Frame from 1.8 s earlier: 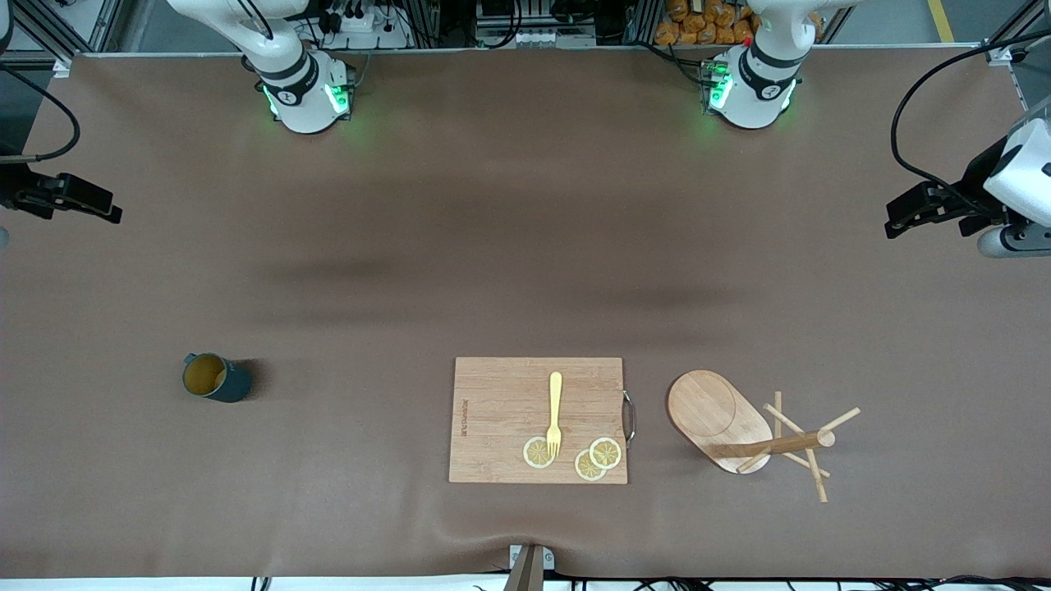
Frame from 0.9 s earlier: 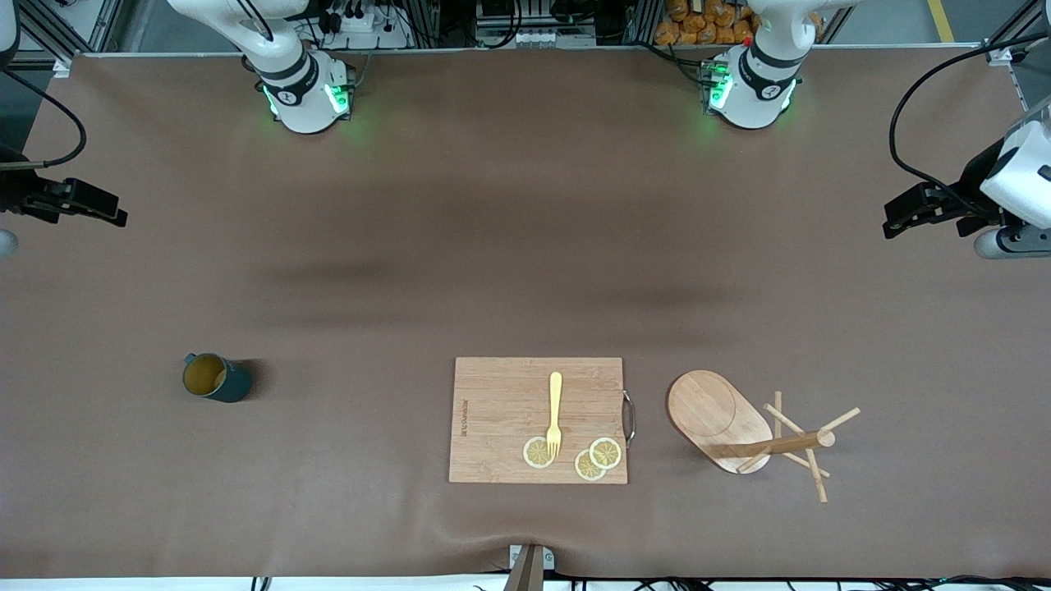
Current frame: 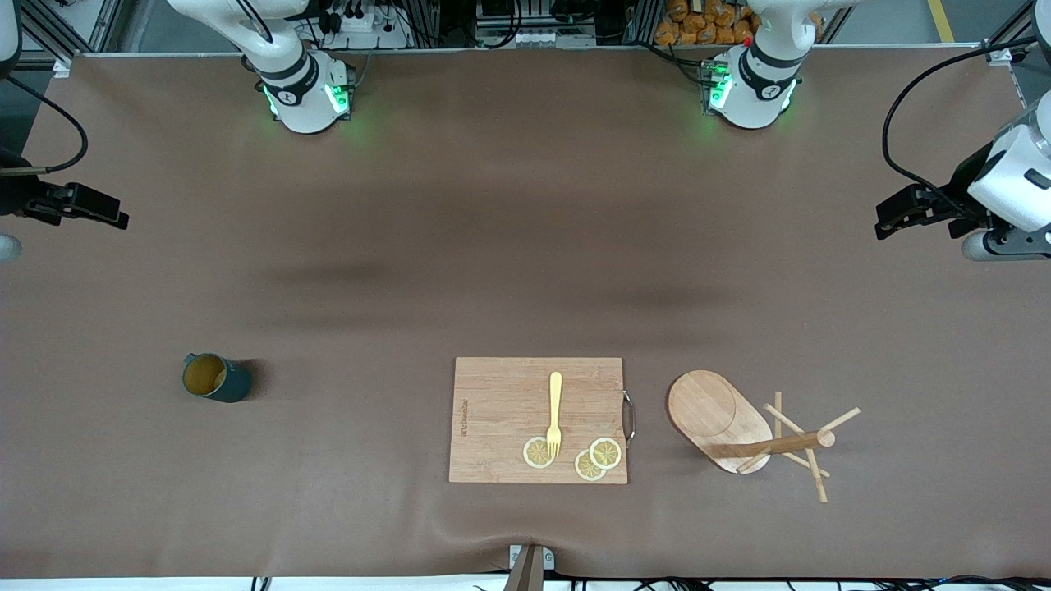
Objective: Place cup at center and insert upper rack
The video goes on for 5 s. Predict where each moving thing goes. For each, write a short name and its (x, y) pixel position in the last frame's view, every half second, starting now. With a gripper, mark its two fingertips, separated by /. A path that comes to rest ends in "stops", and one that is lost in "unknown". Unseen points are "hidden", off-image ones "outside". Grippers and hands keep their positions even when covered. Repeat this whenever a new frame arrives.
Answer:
dark teal mug: (215, 378) (215, 378) (215, 378) (215, 378) (215, 378) (215, 378) (215, 378) (215, 378) (220, 379) (226, 384) (285, 383)
robot's left gripper: (880, 234)/(947, 233) (869, 234)/(936, 233) (864, 237)/(930, 234) (865, 238)/(931, 235) (865, 241)/(930, 234) (862, 244)/(924, 233) (861, 258)/(922, 245) stops
robot's right gripper: (63, 219)/(125, 222) (65, 219)/(126, 223) (64, 220)/(125, 223) (87, 259)/(145, 263) (139, 348)/(192, 347) (185, 375)/(234, 373) (201, 379)/(248, 377) (213, 377)/(255, 373) (231, 377)/(238, 375) (236, 379)/(238, 378) (290, 383)/(292, 382)

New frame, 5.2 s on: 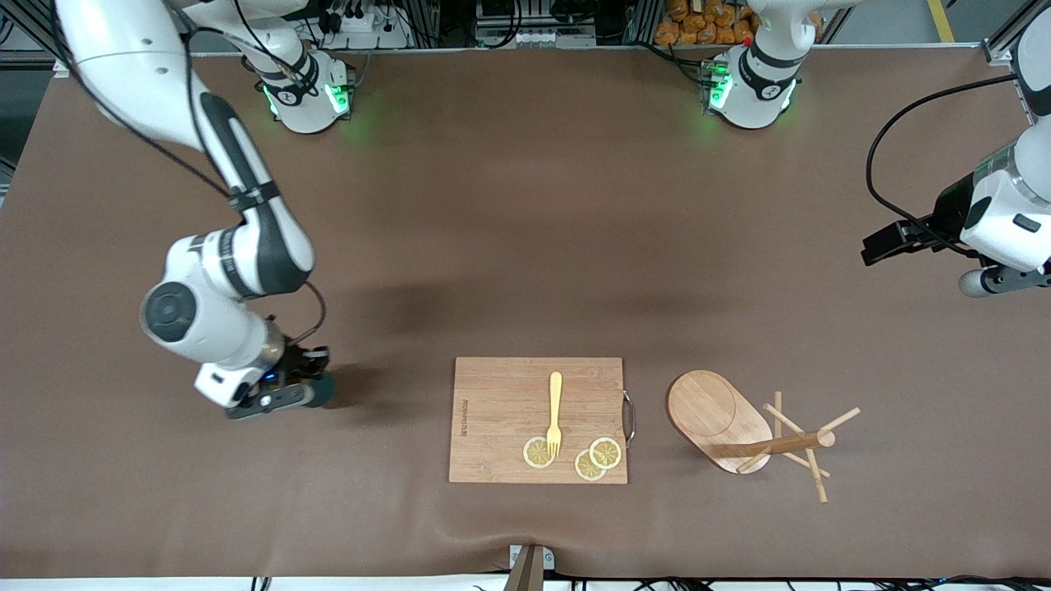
dark teal mug: (304, 382) (403, 336) (498, 281) (529, 239) (536, 234) (542, 228) stops
robot's left gripper: (867, 260)/(928, 247) (869, 260)/(930, 247) (870, 260)/(931, 247) (871, 260)/(932, 247) (871, 260)/(932, 247) (871, 261)/(932, 247) (871, 261)/(932, 247) (861, 261)/(922, 249) (852, 265)/(912, 252) (828, 264)/(886, 247) (759, 259)/(808, 228)
robot's right gripper: (315, 374)/(318, 374) (416, 329)/(418, 328) (503, 268)/(505, 268) (548, 220)/(549, 219) (558, 202)/(560, 202) (564, 209)/(566, 208) (561, 214)/(566, 212) (551, 230)/(588, 219) (501, 247)/(551, 238) (335, 271)/(396, 269) (174, 298)/(238, 294)

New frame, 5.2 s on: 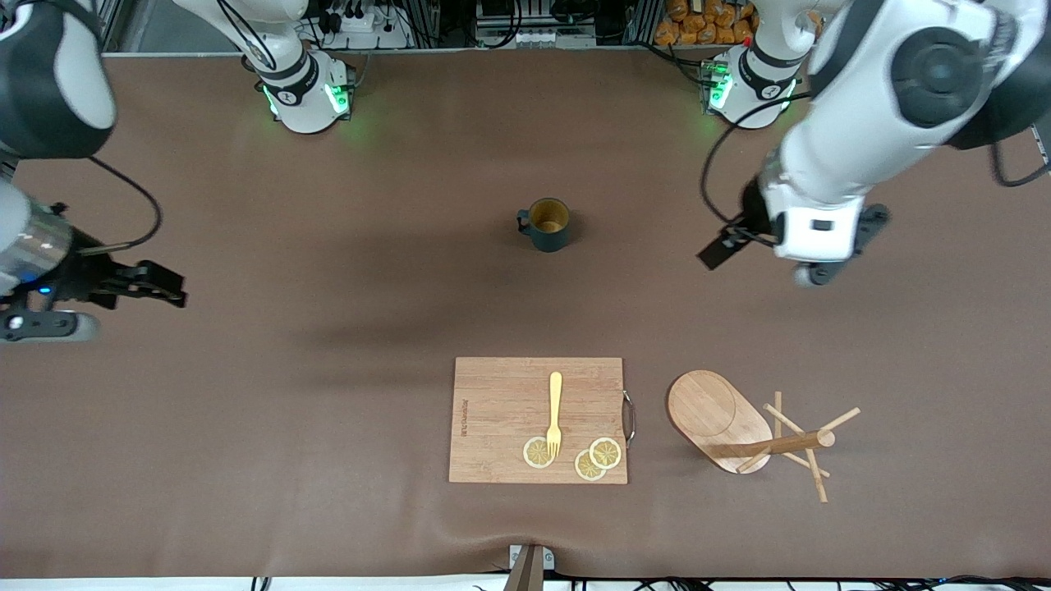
robot's left gripper: (707, 259)/(749, 220) (621, 253)/(652, 206) (564, 239)/(591, 195) (520, 239)/(550, 200) (490, 236)/(520, 203) (488, 230)/(512, 196) (497, 232)/(515, 197) (504, 236)/(521, 201) (507, 229)/(522, 195) (517, 232)/(529, 202) (525, 224)/(528, 216)
robot's right gripper: (118, 303)/(182, 301) (53, 301)/(118, 301) (57, 304)/(115, 299) (66, 304)/(125, 300) stops

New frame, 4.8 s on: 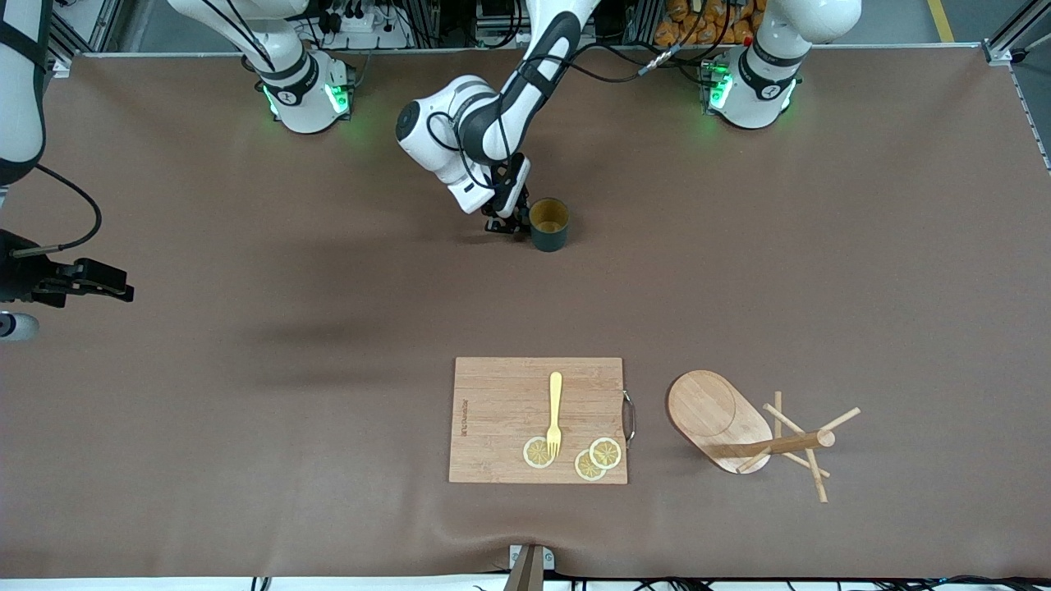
dark teal mug: (545, 225) (541, 228) (541, 242) (556, 271) (603, 309) (676, 340) (711, 357) (725, 375) (717, 380) (727, 377) (740, 381)
robot's left gripper: (524, 229)/(530, 213) (524, 224)/(527, 216) (514, 232)/(519, 224) (518, 261)/(524, 252) (569, 293)/(576, 284) (648, 321)/(654, 310) (684, 339)/(686, 327) (729, 359)/(727, 346) (705, 361)/(705, 349) (733, 357)/(732, 346) (741, 361)/(740, 351)
robot's right gripper: (66, 300)/(129, 295) (66, 300)/(129, 295) (66, 300)/(129, 295) (66, 300)/(128, 295) (65, 300)/(128, 295) (65, 300)/(128, 295) (62, 300)/(125, 295) (60, 300)/(123, 295) (59, 300)/(123, 295) (44, 299)/(108, 294) (54, 299)/(118, 294)

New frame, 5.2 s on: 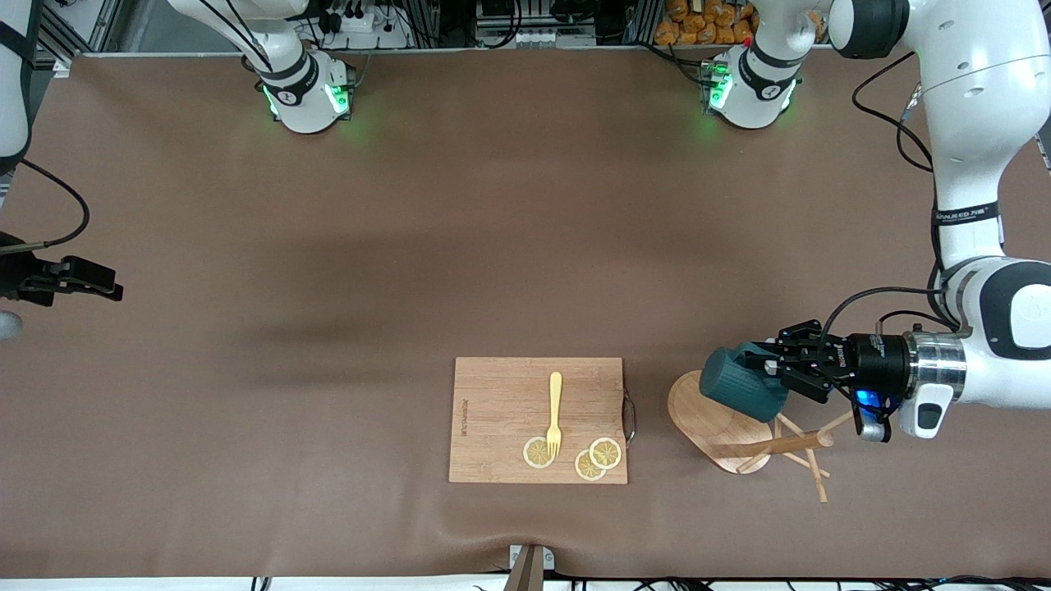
dark teal mug: (744, 382) (761, 386) (773, 391) (777, 395) (771, 405) (767, 410) stops
robot's left gripper: (745, 360)/(745, 350) (761, 362)/(760, 352) (774, 368)/(773, 358) (781, 370)/(779, 361) (783, 377)/(779, 364) (790, 389)/(781, 355) (809, 391)/(799, 351) (823, 355)/(840, 324) (855, 311)/(908, 290) (892, 258)/(956, 244) (875, 225)/(938, 213)
robot's right gripper: (54, 299)/(118, 294) (59, 299)/(122, 295) (80, 298)/(142, 297) (101, 299)/(163, 297) stops

